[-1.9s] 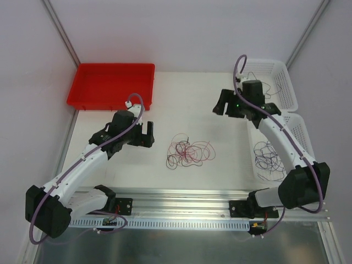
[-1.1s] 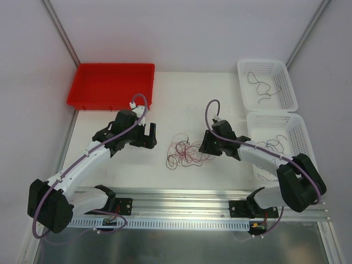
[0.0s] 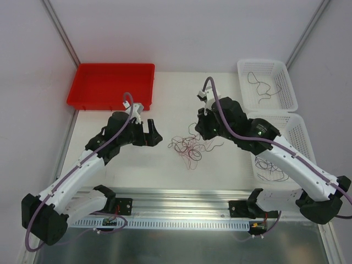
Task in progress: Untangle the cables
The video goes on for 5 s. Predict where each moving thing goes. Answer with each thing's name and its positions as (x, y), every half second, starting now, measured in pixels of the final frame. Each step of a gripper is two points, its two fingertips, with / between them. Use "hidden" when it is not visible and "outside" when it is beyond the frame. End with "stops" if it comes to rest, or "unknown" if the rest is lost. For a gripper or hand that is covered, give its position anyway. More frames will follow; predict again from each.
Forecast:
long dark cable: (185, 141) (180, 148) (179, 148) (185, 141) (208, 123) (213, 117) (214, 113) (205, 117) (186, 130) (176, 133) (176, 131)
red cable bundle: (191, 150) (188, 155) (187, 156) (185, 157) (182, 156) (173, 154) (162, 153) (155, 152) stops
single red cable: (189, 148) (186, 153) (185, 154) (183, 155) (180, 154) (170, 152) (159, 151) (151, 151) (151, 152) (146, 150) (143, 150)
robot's left gripper: (146, 136)/(162, 138) (169, 139)/(185, 142) (177, 137)/(190, 136) (181, 142)/(185, 141) (172, 148)/(176, 147) (158, 146)/(162, 144) (137, 149)/(142, 144) (127, 152)/(134, 145) (135, 149)/(146, 143) (139, 141)/(156, 137) (122, 125)/(143, 124)
robot's right gripper: (197, 127)/(197, 127) (191, 136)/(191, 136) (187, 137)/(187, 137) (193, 130)/(193, 130) (235, 104)/(235, 104) (267, 94)/(267, 94) (274, 92)/(274, 92) (269, 92)/(269, 92) (202, 114)/(205, 113) (190, 132)/(206, 127) (190, 149)/(202, 148)

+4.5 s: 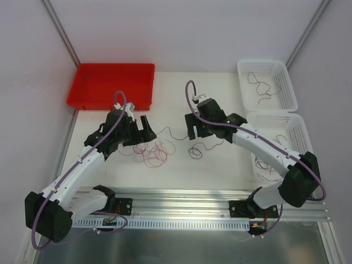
short dark cable: (202, 149) (202, 149) (203, 150) (230, 99) (266, 86) (255, 94) stops
robot's left gripper: (139, 139)/(156, 135) (121, 125)/(142, 124) (118, 129)/(139, 128) (118, 129)/(139, 128) (119, 130)/(140, 130) (123, 133)/(143, 133) (124, 134)/(144, 134) (124, 134)/(144, 134) (125, 134)/(144, 134) stops
robot's right gripper: (189, 134)/(205, 130) (190, 148)/(201, 147) (200, 148)/(200, 148) (233, 96)/(233, 96) (272, 69)/(272, 69) (258, 65)/(274, 70) (192, 104)/(205, 100) (166, 131)/(174, 124) (161, 132)/(169, 125) (162, 137)/(163, 136) (168, 131)/(168, 131)

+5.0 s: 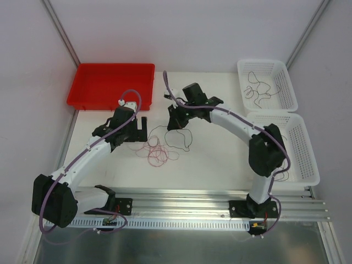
long dark cable: (172, 138) (174, 141) (176, 148) (174, 145) (196, 121) (211, 137) (212, 145) (212, 147) (211, 145) (217, 120) (247, 71)
red cable bundle: (157, 152) (166, 150) (164, 155) (165, 153) stops
single red cable: (151, 149) (167, 144) (167, 151) (168, 147) stops
robot's left gripper: (127, 136)/(146, 136) (146, 138)/(162, 136) (164, 132)/(170, 131) (168, 136)/(170, 135) (162, 143)/(164, 142) (147, 131)/(162, 124) (133, 123)/(153, 119) (127, 114)/(149, 115) (125, 118)/(146, 120) (123, 118)/(145, 119) (121, 117)/(143, 119)
robot's right gripper: (168, 129)/(168, 129) (169, 127)/(169, 127) (169, 132)/(169, 132) (173, 120)/(173, 120) (214, 86)/(214, 86) (212, 121)/(212, 121) (216, 146)/(225, 146) (216, 148)/(232, 150) (217, 146)/(224, 147) (222, 135)/(222, 135) (256, 71)/(256, 71)

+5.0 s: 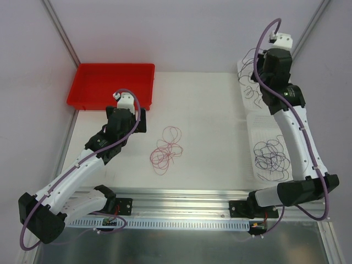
long dark cable: (250, 67) (259, 86) (261, 90) stops
red cable bundle: (166, 151) (166, 151) (166, 151) (166, 151) (166, 151) (170, 158) (183, 142) (182, 143) (181, 144) (183, 145) (187, 149)
single red cable: (168, 146) (168, 146) (168, 146) (168, 146) (168, 146) (171, 154) (181, 138) (181, 140) (181, 141) (182, 143) (186, 146)
robot's left gripper: (121, 117)/(142, 119) (121, 118)/(143, 120) (124, 119)/(145, 121) (139, 130)/(158, 134) (154, 153)/(172, 152) (172, 157)/(172, 157) (180, 127)/(181, 127) (182, 132)/(182, 132) (183, 133)/(184, 133) (182, 134)/(183, 134) (160, 139)/(175, 138)
robot's right gripper: (260, 68)/(260, 68) (267, 67)/(279, 71) (244, 86)/(261, 92) (207, 128)/(224, 129) (198, 149)/(214, 148) (201, 149)/(217, 148) (208, 145)/(225, 143) (189, 152)/(200, 145) (180, 152)/(189, 144) (183, 148)/(183, 148) (191, 143)/(191, 143)

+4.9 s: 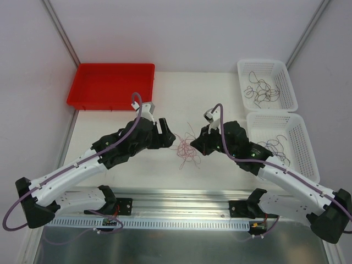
red cable bundle: (187, 149) (190, 149) (193, 148) (191, 149) (181, 149) (178, 153) (175, 151) (165, 151) (162, 154) (164, 154) (167, 155)
single red cable: (186, 146) (189, 145) (192, 145) (187, 140) (169, 117) (168, 135) (152, 121) (139, 108) (137, 114) (133, 131) (131, 142)
robot's left gripper: (160, 138)/(175, 137) (171, 153)/(186, 155) (180, 150)/(192, 153) (184, 135)/(184, 135) (165, 108)/(166, 108) (162, 128)/(162, 128) (151, 99)/(151, 99) (116, 70)/(117, 70) (115, 77)/(116, 78) (109, 110)/(110, 110) (104, 128)/(105, 128)
robot's right gripper: (191, 143)/(191, 143) (193, 143)/(193, 143) (197, 141)/(197, 141) (212, 140)/(216, 140) (218, 142)/(220, 142) (201, 150)/(211, 147) (198, 152)/(211, 149) (197, 152)/(210, 149) (178, 153)/(190, 147) (167, 155)/(179, 150) (161, 156)/(173, 150)

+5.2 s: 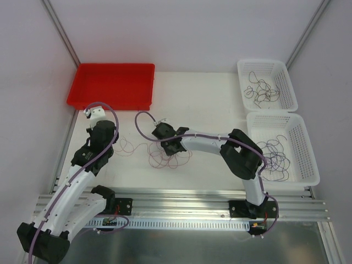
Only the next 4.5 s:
red cable bundle: (168, 155) (201, 142) (218, 135) (210, 148) (209, 155) stops
single red cable: (130, 147) (134, 148) (131, 149) (127, 150) (127, 150) (127, 150) (127, 150) (123, 150) (115, 152) (110, 155)
robot's left gripper: (102, 134)/(103, 134) (93, 139)/(94, 138) (91, 142)/(92, 142) (113, 143)/(119, 141) (128, 149)/(147, 143) (133, 145)/(143, 141) (133, 144)/(145, 140) (138, 143)/(138, 143) (124, 139)/(125, 139) (115, 148)/(117, 147)
robot's right gripper: (171, 151)/(173, 150) (218, 138)/(218, 138) (229, 122)/(229, 122) (211, 147)/(220, 147) (204, 141)/(222, 139) (206, 146)/(223, 144) stops

